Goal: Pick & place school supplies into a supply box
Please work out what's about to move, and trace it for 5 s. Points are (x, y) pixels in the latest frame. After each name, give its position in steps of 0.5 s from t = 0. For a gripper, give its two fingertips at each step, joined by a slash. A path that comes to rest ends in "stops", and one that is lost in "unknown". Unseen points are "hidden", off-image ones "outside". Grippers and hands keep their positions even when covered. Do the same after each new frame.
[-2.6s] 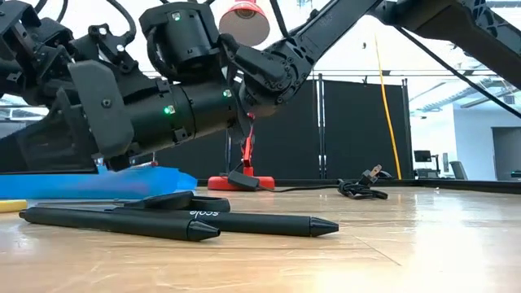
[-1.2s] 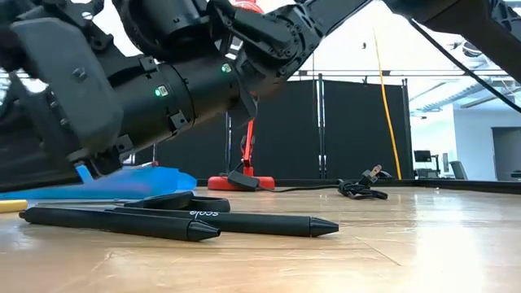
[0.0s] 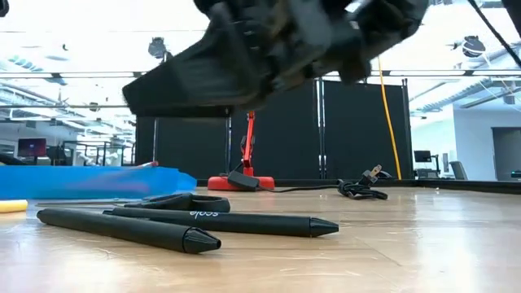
yellow pen: (7, 206) (9, 206) (7, 209) (0, 214) hidden hidden hidden hidden hidden hidden hidden
black pen: (129, 229) (129, 229) (129, 229) (129, 229) (129, 229) (129, 229) (129, 229) (129, 229) (85, 212) (99, 202) (104, 202)
robot's right gripper: (107, 75)/(111, 90) (141, 54)/(141, 72) (139, 47)/(139, 66) (139, 46)/(139, 65) (121, 42)/(126, 59) outside outside outside outside outside outside

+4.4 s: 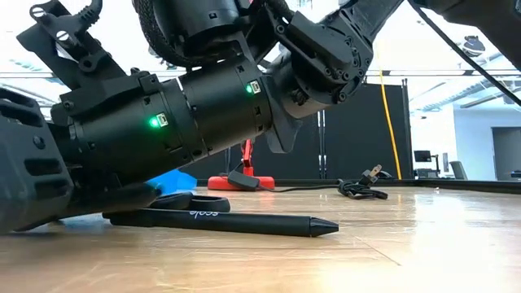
yellow pen: hidden hidden hidden hidden (5, 213) hidden hidden hidden hidden hidden (2, 178)
black pen: (98, 203) (102, 201) (115, 207) (127, 212) (140, 218) (141, 218) (138, 220) (129, 226) (120, 232) (115, 234) (140, 225)
robot's right gripper: outside outside outside outside outside outside outside outside outside outside (13, 164)/(16, 162)

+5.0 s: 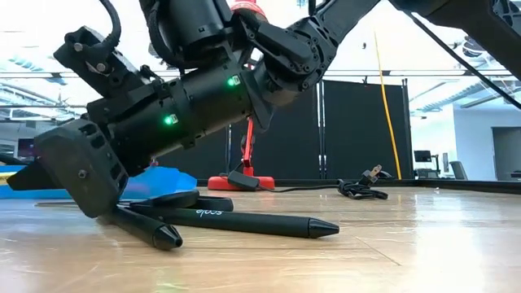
yellow pen: (2, 178) (2, 148) (24, 120) (60, 120) (88, 131) hidden hidden hidden hidden hidden hidden
robot's left gripper: outside outside outside outside outside outside outside outside (89, 81)/(82, 70) (123, 99)/(120, 99) (129, 87)/(111, 84)
robot's right gripper: (13, 164)/(16, 162) (8, 136)/(12, 134) (55, 102)/(58, 101) (97, 117)/(99, 116) (118, 128)/(120, 128) (115, 127)/(122, 128) (95, 69)/(101, 71) (164, 55)/(165, 57) (246, 59)/(246, 60) (251, 68)/(251, 70) (281, 81)/(281, 81)

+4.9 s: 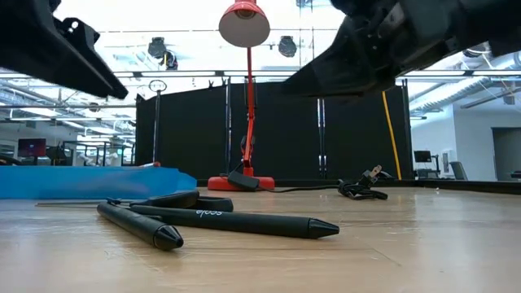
black pen: (141, 225) (141, 225) (141, 225) (141, 225) (139, 225) (125, 226) (115, 228) stops
black pen: (230, 221) (230, 221) (230, 221) (230, 221) (230, 221) (226, 219) (219, 216) (215, 215) (214, 215) (213, 212) (221, 213)
robot's left gripper: (124, 96)/(108, 94) (137, 85)/(119, 80) (99, 104)/(61, 96) (100, 107)/(62, 99) (103, 106)/(66, 98) (106, 104)/(72, 97) (113, 101)/(82, 96) (114, 100)/(85, 95) (117, 110)/(88, 107) (121, 127)/(95, 124) (122, 125)/(97, 123)
robot's right gripper: (272, 79)/(272, 80) (292, 108)/(292, 108) (286, 110)/(286, 110) (294, 148)/(290, 162) (241, 200)/(246, 202) (267, 226)/(271, 221) (281, 239)/(284, 234) (275, 231)/(277, 227) (260, 241)/(260, 234) (268, 266)/(268, 265) (254, 238)/(255, 238)

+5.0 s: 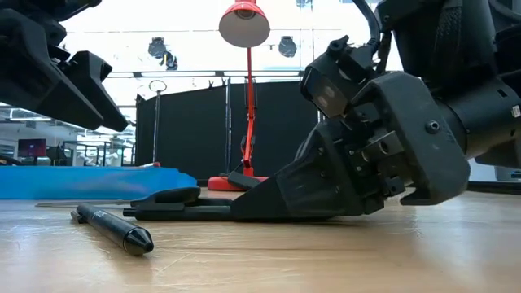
black pen: (221, 213) (221, 183) (221, 153) (218, 137) (216, 136) (189, 119) (169, 99) (157, 118) (145, 133) hidden hidden
robot's left gripper: (122, 125)/(97, 123) (126, 122)/(103, 119) (129, 119)/(107, 117) (126, 121)/(103, 119) (116, 128)/(87, 126) (29, 151)/outside (21, 150)/outside (31, 147)/outside (33, 145)/outside (47, 142)/outside (47, 142)/outside
robot's right gripper: (254, 238)/(255, 238) (242, 192)/(242, 192) (230, 142)/(231, 142) (224, 121)/(224, 122) (225, 133)/(225, 133) (197, 109)/(198, 109) (170, 80)/(170, 81) (168, 107)/(169, 107) (153, 121)/(155, 122) (148, 115)/(154, 119) (141, 107)/(146, 111)

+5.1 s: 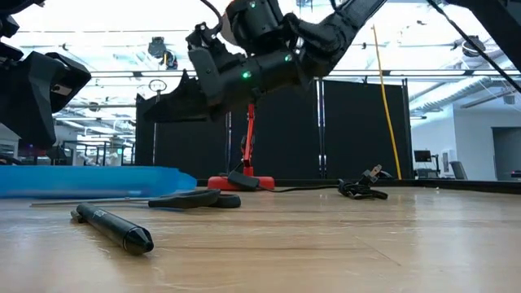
robot's left gripper: (47, 143)/outside (54, 142)/outside (75, 135)/(21, 131) (56, 136)/outside (56, 135)/outside (72, 131)/(9, 127) (90, 134)/(39, 132) (117, 114)/(84, 110) (115, 115)/(84, 107) (100, 123)/(60, 116) (99, 122)/(59, 116)
robot's right gripper: (141, 105)/(146, 109) (156, 102)/(160, 103) (156, 87)/(159, 90) (169, 70)/(174, 82) (144, 62)/(151, 81) (106, 94)/(135, 120) (77, 151)/(117, 169) (92, 174)/(129, 183) (61, 151)/(109, 168) (19, 240)/(86, 229) outside/(103, 283)

